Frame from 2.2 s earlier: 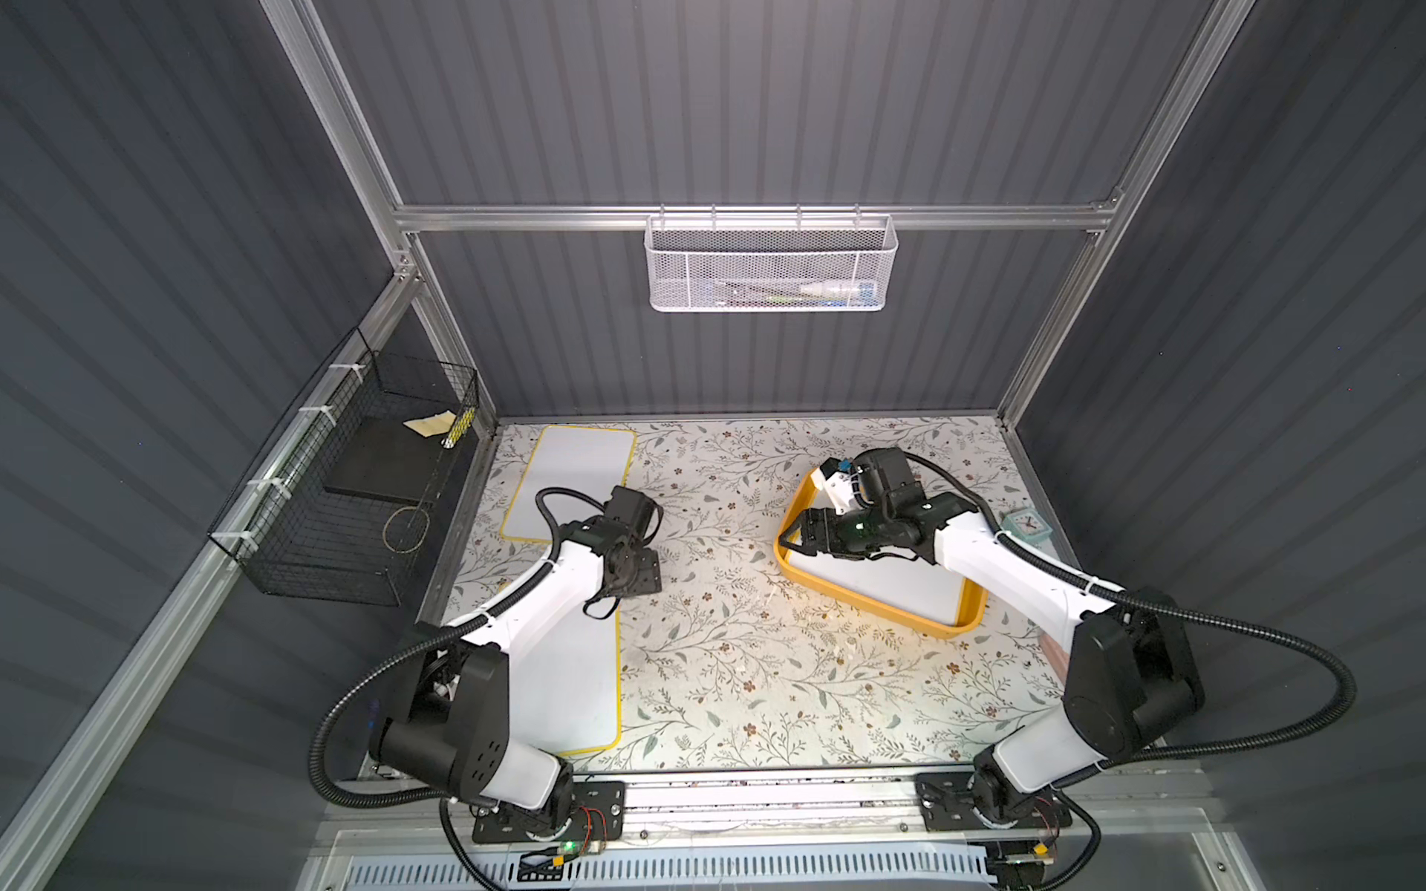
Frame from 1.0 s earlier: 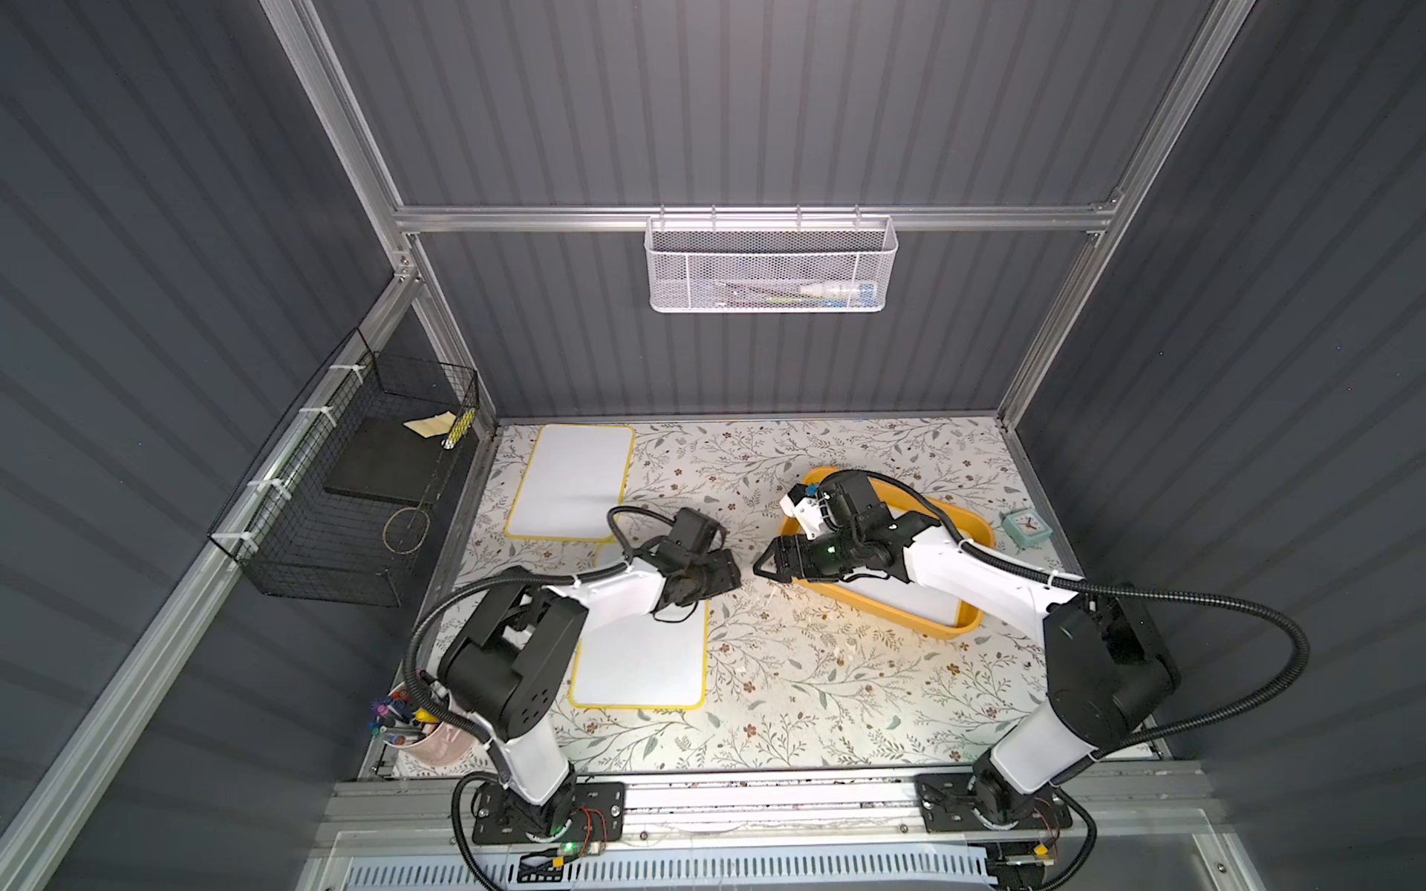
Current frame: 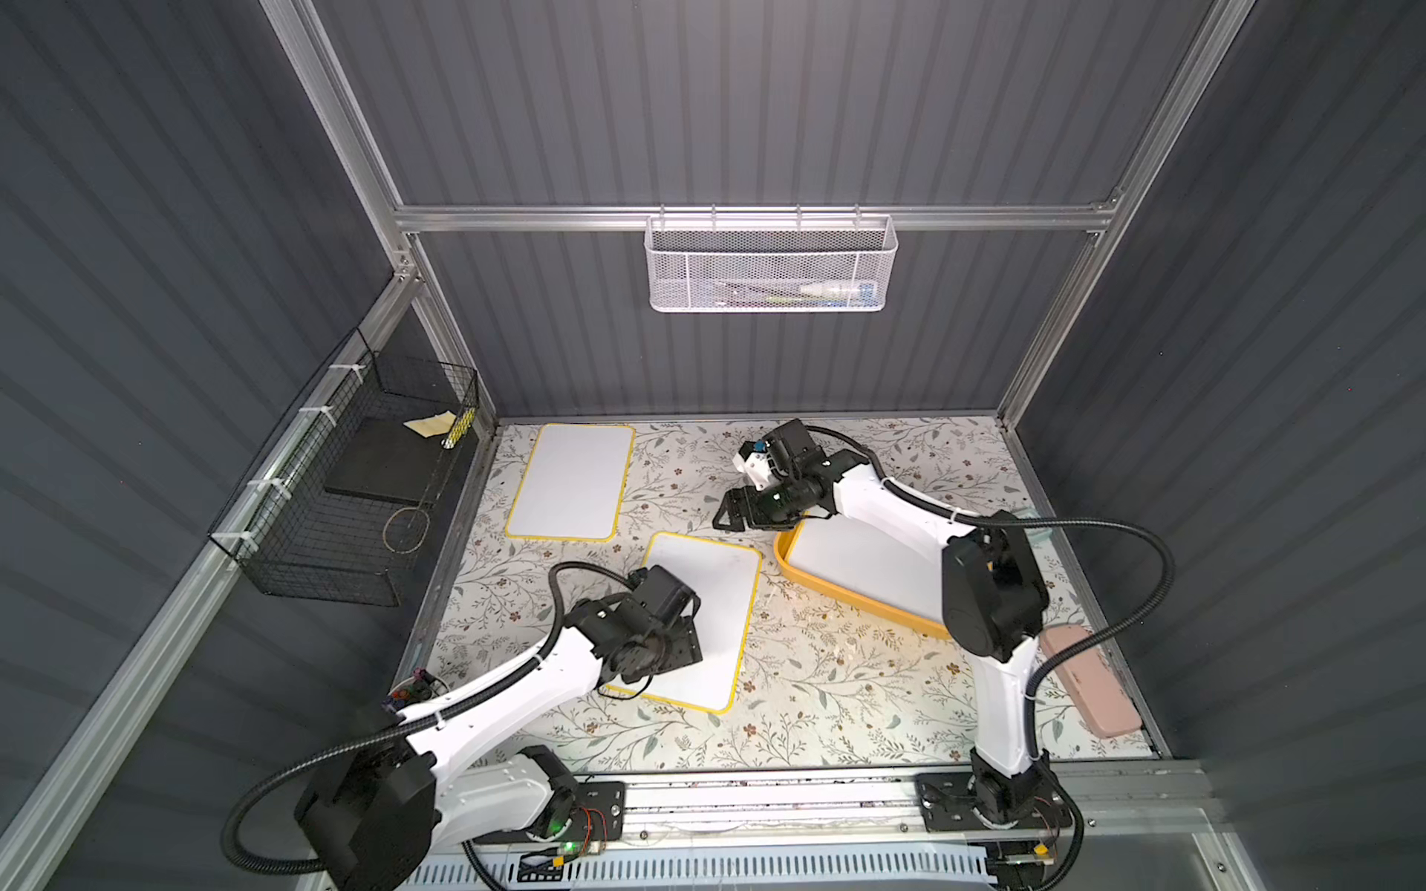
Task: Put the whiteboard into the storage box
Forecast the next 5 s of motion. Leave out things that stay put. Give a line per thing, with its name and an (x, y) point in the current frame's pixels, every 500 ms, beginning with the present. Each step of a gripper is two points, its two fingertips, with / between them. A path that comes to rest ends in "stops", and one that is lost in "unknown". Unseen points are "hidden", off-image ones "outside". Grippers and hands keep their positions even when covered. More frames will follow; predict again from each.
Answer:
yellow-edged whiteboard: (693, 619) (693, 619) (693, 619) (690, 618) (685, 617) (680, 615) (680, 611) (681, 608) (684, 602) (691, 592) (690, 590)
robot's left gripper: (652, 658)/(694, 645) (646, 715)/(688, 699) (655, 718)/(697, 700) (653, 694)/(692, 674) (603, 682)/(641, 663) (602, 666)/(639, 649) (601, 662)/(637, 645) (600, 654)/(636, 635) (594, 637)/(626, 615) (603, 619)/(633, 597) (604, 613)/(634, 592)
robot's right gripper: (714, 525)/(748, 525) (679, 528)/(714, 524) (685, 537)/(721, 530) (688, 547)/(722, 538) (697, 568)/(732, 560) (674, 599)/(707, 597) (695, 538)/(732, 532) (685, 560)/(719, 557) (701, 546)/(737, 543) (708, 536)/(745, 533) (723, 543)/(760, 535)

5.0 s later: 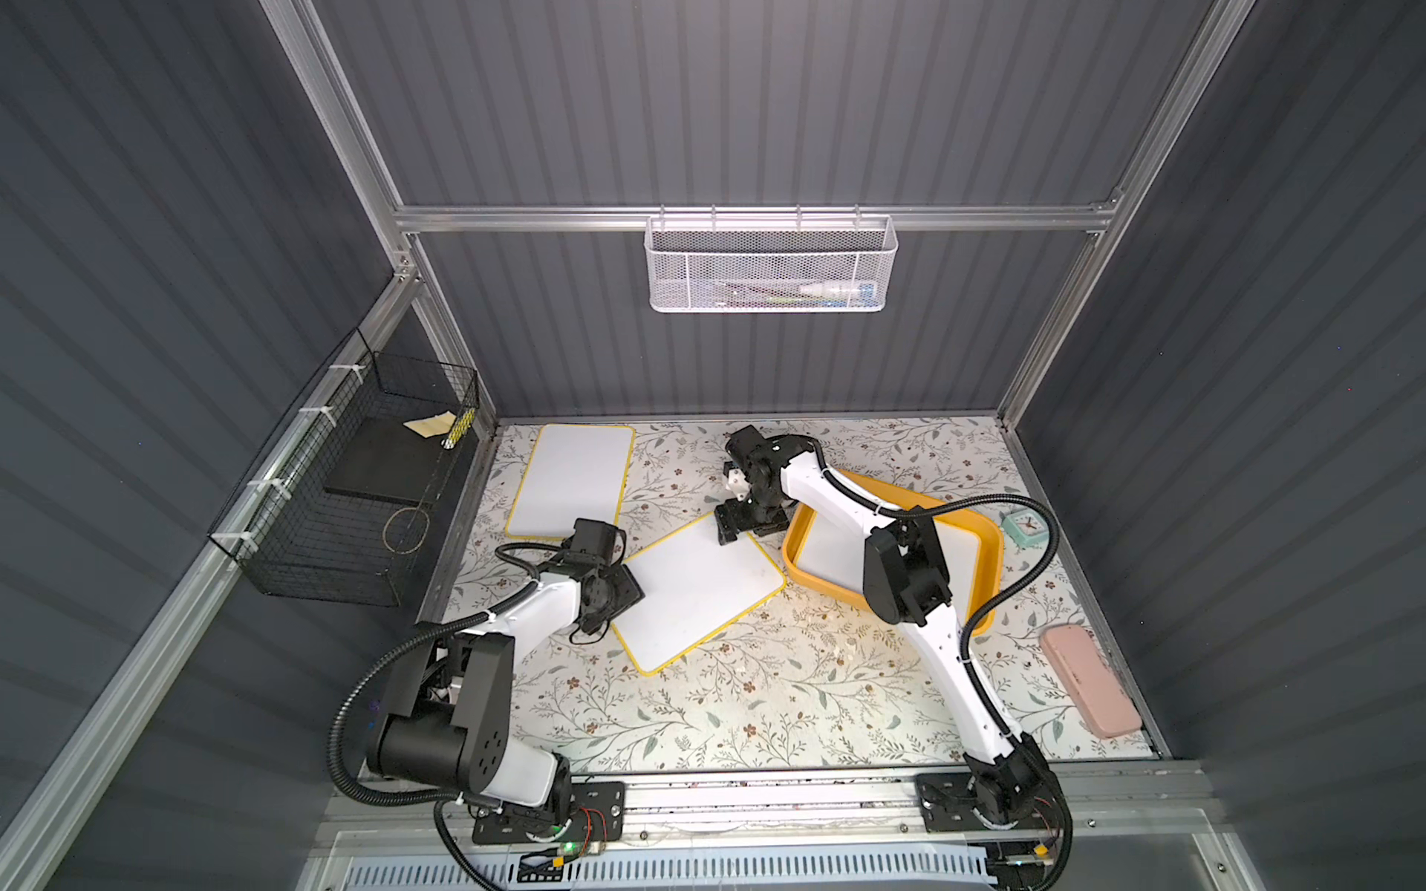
yellow-edged whiteboard: (691, 590) (684, 590) (673, 595) (686, 585) (695, 577) (697, 575) (699, 575) (706, 575) (716, 571) (726, 564) (767, 555)
robot's left gripper: (604, 614)/(634, 593) (597, 607)/(626, 586) (584, 604)/(614, 584) (603, 594)/(631, 573) (606, 594)/(634, 574) (606, 594)/(635, 574) (609, 595)/(637, 575) (611, 612)/(639, 591) (606, 605)/(635, 585) (610, 599)/(639, 579) (626, 581)/(653, 563)
robot's right gripper: (722, 543)/(759, 535) (714, 547)/(747, 548) (699, 552)/(727, 565) (706, 551)/(728, 562) (729, 548)/(737, 552) (743, 543)/(758, 552) (750, 548)/(754, 551) (760, 548)/(762, 550) (774, 548)/(776, 549) (782, 549)/(783, 551) (818, 533)/(819, 535)

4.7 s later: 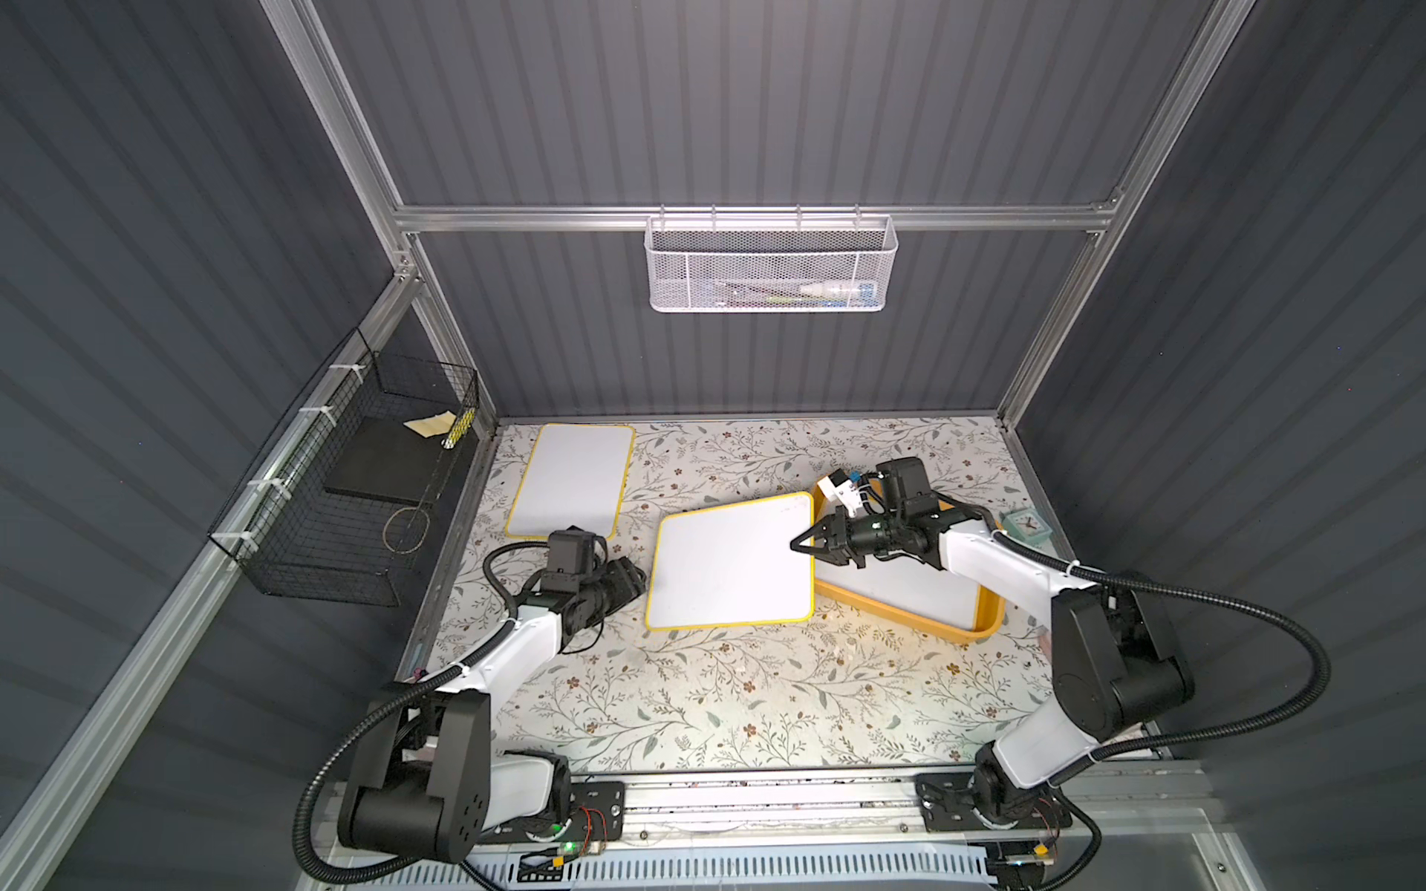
yellow-edged whiteboard: (731, 561) (799, 550) (868, 539) (909, 533) (914, 536) (918, 542) (912, 549) (905, 556) (887, 557) (867, 554) (858, 547)
yellow storage box: (898, 557) (898, 557) (898, 557) (898, 557) (898, 557) (898, 557) (898, 557) (895, 556) (881, 553) (862, 549) (857, 547)
robot's left gripper: (615, 595)/(644, 575) (644, 572)/(669, 555) (663, 566)/(684, 550) (660, 577)/(682, 560) stops
robot's right gripper: (792, 545)/(794, 547) (855, 527)/(856, 529) (944, 546)/(944, 548) (966, 552)/(967, 555) (973, 559)/(973, 562) (978, 560)/(978, 563) (973, 570)/(973, 572) (964, 577)/(964, 580) (946, 582)/(946, 584) (916, 577)/(917, 580) (912, 563)/(913, 568)

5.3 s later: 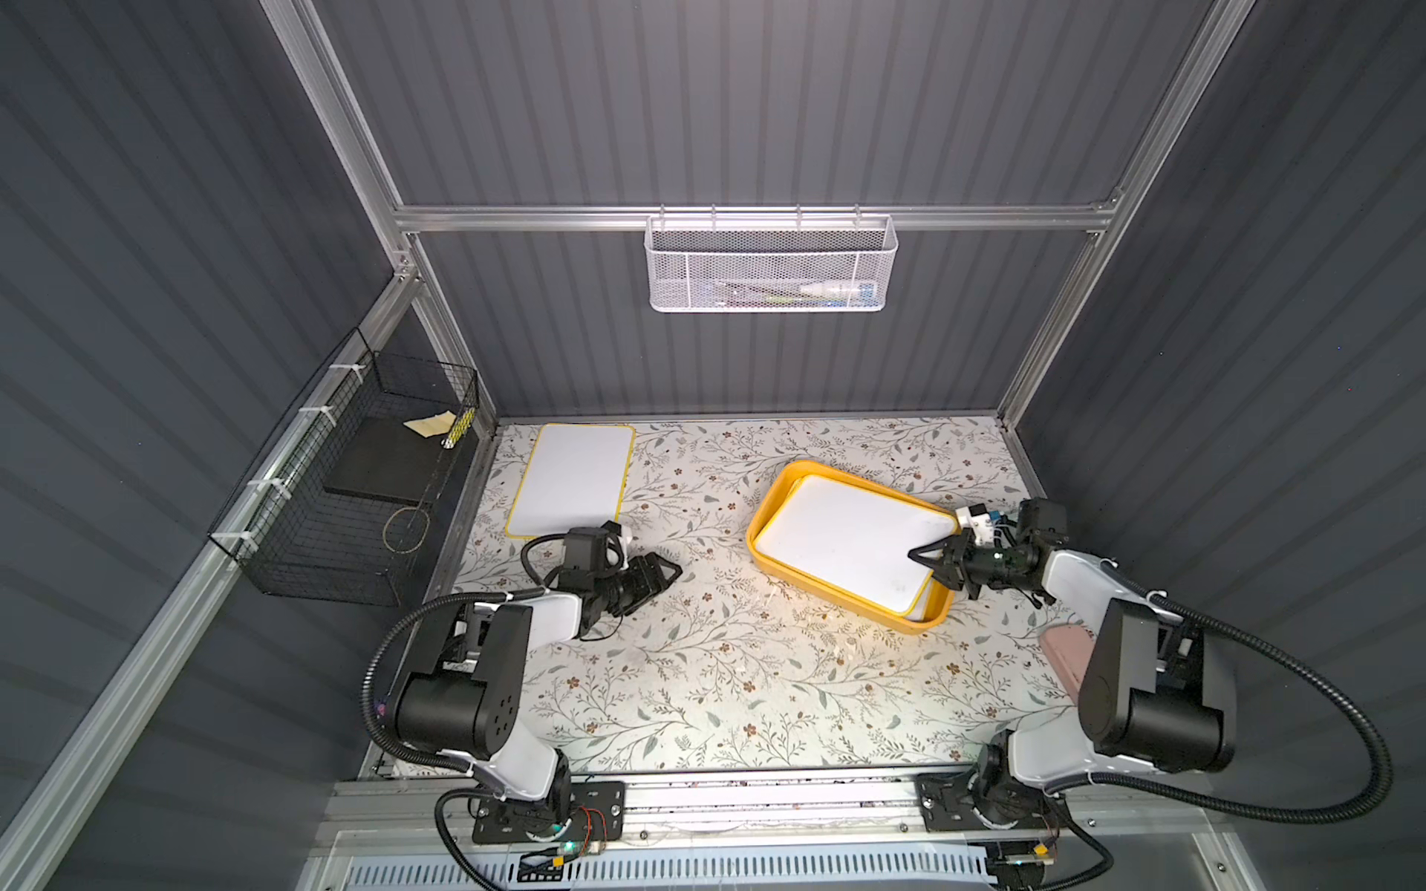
robot's left gripper: (656, 587)/(680, 570) (652, 590)/(677, 573) (650, 590)/(676, 574) (644, 593)/(671, 576) (638, 592)/(666, 575) (629, 587)/(659, 570) (628, 587)/(658, 570) (624, 589)/(655, 572) (621, 590)/(653, 573) (611, 573)/(644, 557) (584, 536)/(619, 521)
robot's right gripper: (910, 556)/(913, 562) (911, 553)/(918, 562) (924, 547)/(936, 559) (932, 536)/(946, 548) (888, 541)/(903, 549) (822, 561)/(839, 560) (749, 589)/(767, 583) (733, 576)/(755, 569) (743, 563)/(765, 557) (759, 556)/(782, 551) (727, 611)/(749, 597)

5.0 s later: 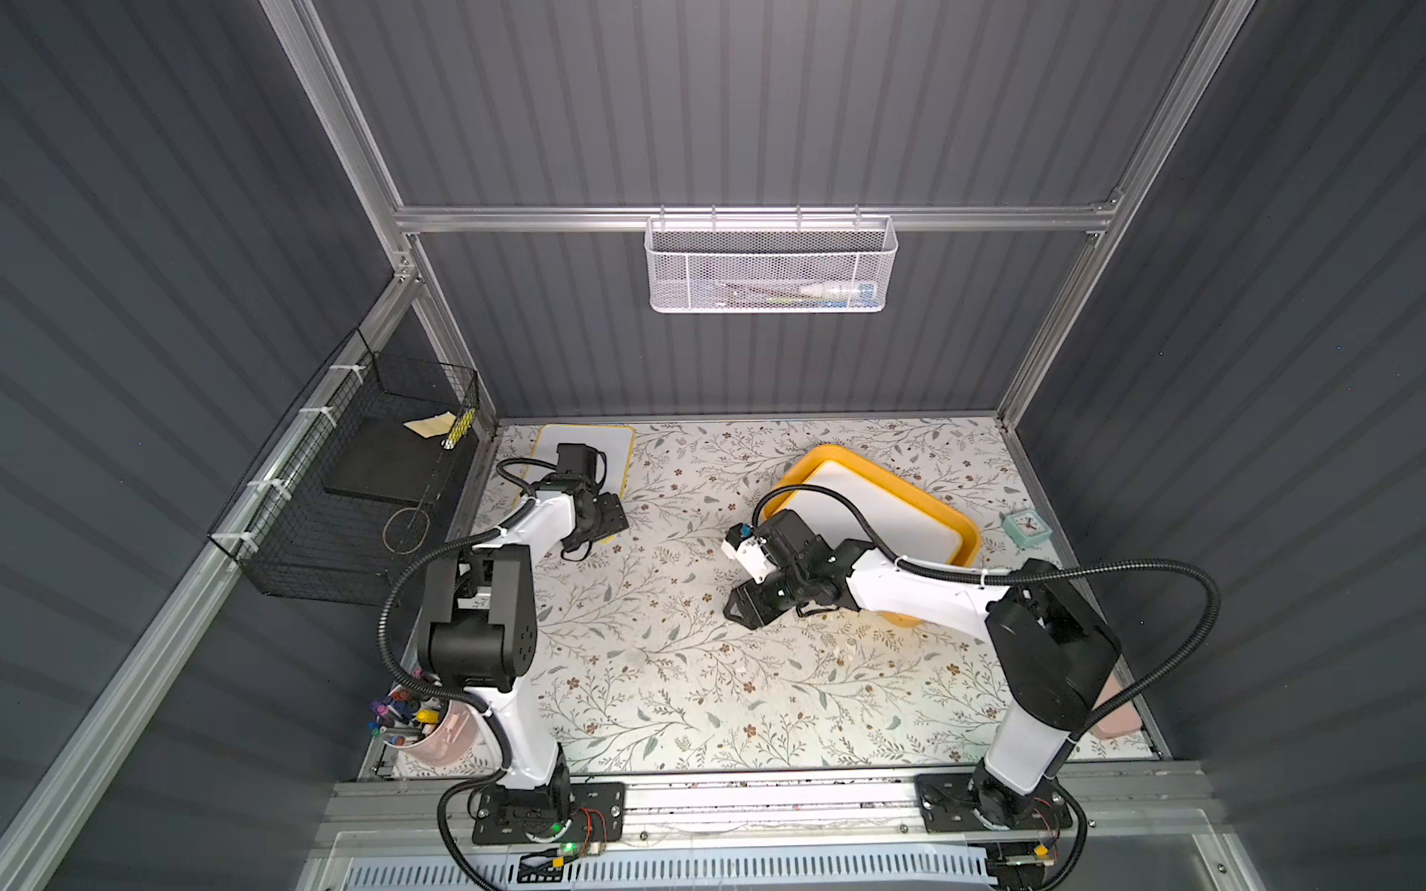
yellow-edged whiteboard: (570, 481) (570, 481) (574, 488) (599, 510) (619, 528) (621, 530) (622, 530) (622, 530) (622, 530) (622, 530) (633, 550)
robot's left gripper: (584, 535)/(618, 520) (583, 522)/(615, 509) (588, 543)/(620, 528) (650, 559)/(682, 546) (679, 573)/(712, 561) (622, 482)/(658, 473) (602, 479)/(636, 471) (576, 471)/(609, 461) (574, 468)/(615, 454) (575, 465)/(616, 451) (575, 493)/(616, 474)

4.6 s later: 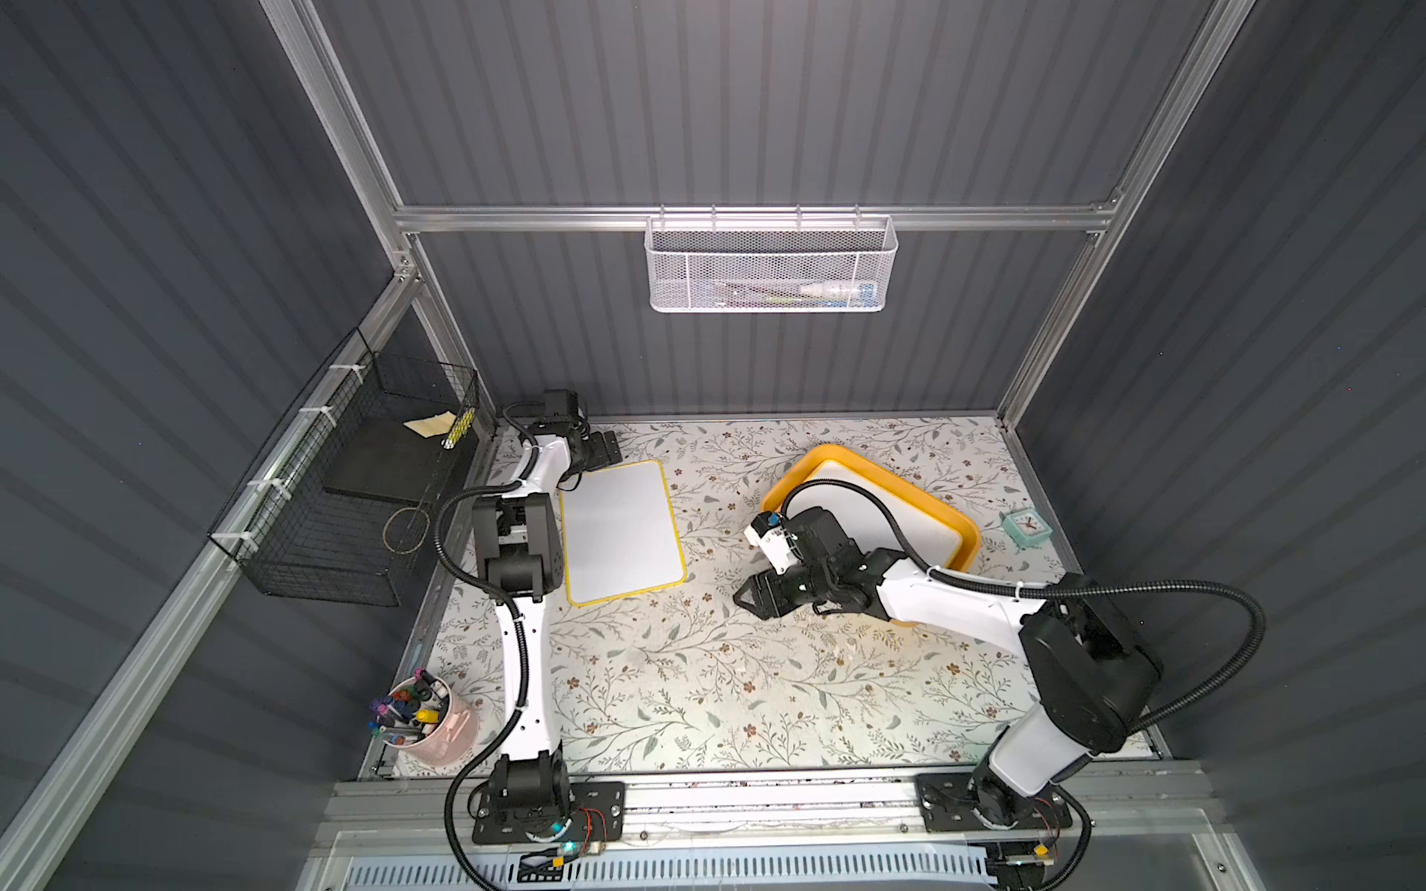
yellow-edged whiteboard: (622, 530) (640, 558) (672, 593) (686, 600) (695, 596) (705, 591) (711, 588) (711, 589) (710, 590) stops
robot's left gripper: (575, 469)/(616, 455) (576, 502)/(618, 482) (605, 541)/(648, 522) (616, 549)/(657, 530) (627, 551)/(666, 533) (630, 564)/(670, 548) (627, 561)/(671, 546) (623, 562)/(669, 550) (628, 559)/(672, 547) (630, 564)/(673, 553) (625, 570)/(668, 558)
robot's right gripper: (735, 598)/(759, 587) (735, 599)/(758, 588) (729, 608)/(751, 600) (746, 669)/(773, 670) (733, 643)/(762, 648) (755, 609)/(786, 612) (757, 597)/(787, 605) (778, 609)/(808, 620) (767, 608)/(796, 619) (756, 605)/(783, 617) (752, 605)/(779, 617)

